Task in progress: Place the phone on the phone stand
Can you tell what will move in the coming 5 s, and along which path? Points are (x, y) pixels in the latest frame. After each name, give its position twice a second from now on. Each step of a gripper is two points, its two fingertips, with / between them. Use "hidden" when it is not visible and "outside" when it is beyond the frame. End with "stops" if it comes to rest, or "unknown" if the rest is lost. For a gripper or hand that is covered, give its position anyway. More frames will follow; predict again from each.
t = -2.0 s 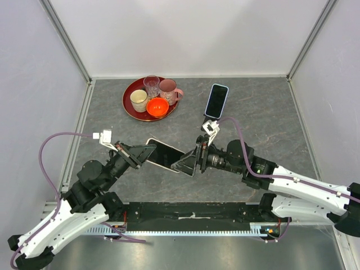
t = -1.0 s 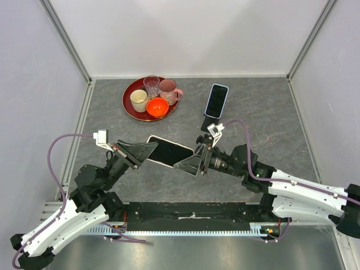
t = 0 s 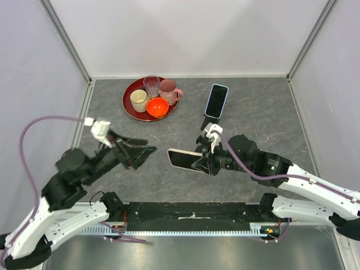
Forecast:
phone in cream case: (188, 161) (186, 181) (183, 184) (182, 180) (182, 171) (184, 177) (185, 181) (185, 180) (186, 180) (187, 178) (233, 149)
robot's left gripper: (150, 141)/(157, 146) (185, 164)/(188, 174) (188, 181)/(188, 184) (181, 175)/(181, 175) (183, 166)/(183, 166) (186, 174)/(186, 174) (188, 178)/(188, 178) (188, 178)/(188, 178) (189, 177)/(189, 177) (190, 173)/(190, 173) (190, 141)/(194, 144)
robot's right gripper: (192, 164)/(193, 163) (194, 183)/(194, 181) (192, 185)/(192, 183) (186, 178)/(193, 159) (189, 174)/(194, 162) (189, 178)/(189, 176) (192, 181)/(192, 174) (191, 180)/(191, 176) (189, 181)/(189, 174) (192, 174)/(192, 173) (236, 144)/(238, 144)

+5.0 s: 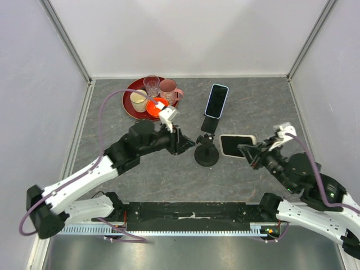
phone in cream case: (237, 146) (249, 145) (243, 148) (236, 149) (233, 151) (225, 154) (213, 160) (192, 165) (189, 163) (188, 161) (188, 160)
black round-base phone stand: (206, 152) (206, 152) (206, 152) (206, 152) (206, 152) (206, 153) (204, 158) (202, 166) stops
robot's left gripper: (191, 140)/(194, 143) (196, 140)/(199, 142) (197, 139)/(199, 141) (197, 140)/(199, 142) (196, 138)/(200, 142) (198, 138)/(198, 138) (195, 145)/(195, 145) (194, 152)/(194, 152) stops
robot's right gripper: (239, 144)/(241, 143) (250, 143)/(252, 142) (244, 146)/(246, 145) (237, 147)/(239, 146) (234, 149)/(236, 148) (225, 152)/(227, 150) (216, 160)/(217, 158) (193, 164)/(194, 162) (190, 163)/(190, 161) (188, 161)/(188, 159) (189, 160)/(188, 157)

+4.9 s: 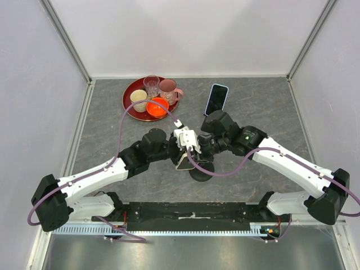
phone in cream case: (187, 160) (190, 159) (189, 156) (185, 153) (182, 154) (179, 153) (182, 146) (185, 142) (186, 141) (188, 141) (191, 141)
black round-base phone stand: (200, 167) (201, 167) (194, 159) (186, 154) (184, 156) (183, 156) (185, 151) (188, 149) stops
robot's left gripper: (193, 152)/(193, 152) (193, 153)/(193, 153) (185, 147)/(185, 147) (176, 143)/(176, 143) (173, 144)/(173, 144) (169, 147)/(169, 147) (165, 150)/(165, 150) (151, 152)/(151, 152) (160, 152)/(168, 155) (167, 139)/(179, 143) (181, 142)/(189, 150)
robot's right gripper: (189, 160)/(188, 158) (191, 160)/(191, 158) (190, 155)/(191, 153) (188, 148)/(190, 147) (185, 149)/(186, 148) (181, 149)/(182, 148) (180, 147)/(181, 146) (188, 143)/(193, 138) (195, 148)/(207, 138) (200, 153)/(216, 142) (198, 155)/(214, 145)

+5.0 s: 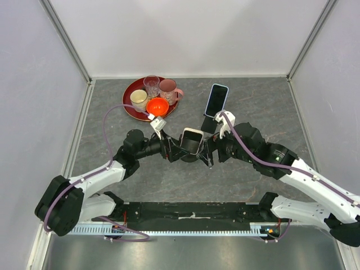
phone in cream case: (191, 141) (195, 141) (193, 139) (193, 139) (193, 139) (232, 126) (249, 114) (243, 112) (239, 110) stops
black round-base phone stand: (189, 148) (189, 148) (189, 148) (189, 148) (190, 148) (230, 138) (247, 128) (239, 124) (234, 122) stops
robot's left gripper: (182, 143)/(189, 151) (182, 155)/(189, 164) (156, 145)/(167, 153) (153, 149)/(164, 156) (154, 150)/(165, 156) (153, 150)/(164, 157) (153, 152)/(163, 159) (151, 152)/(161, 160) (153, 153)/(164, 160) (154, 153)/(164, 160) (158, 154)/(168, 161)
robot's right gripper: (198, 155)/(213, 144) (194, 150)/(212, 142) (185, 139)/(205, 135) (188, 133)/(205, 132) (186, 132)/(204, 131) (211, 124)/(230, 124) (247, 102)/(265, 106) (239, 97)/(256, 102) (238, 99)/(255, 104) (236, 94)/(253, 98) (236, 100)/(253, 104)

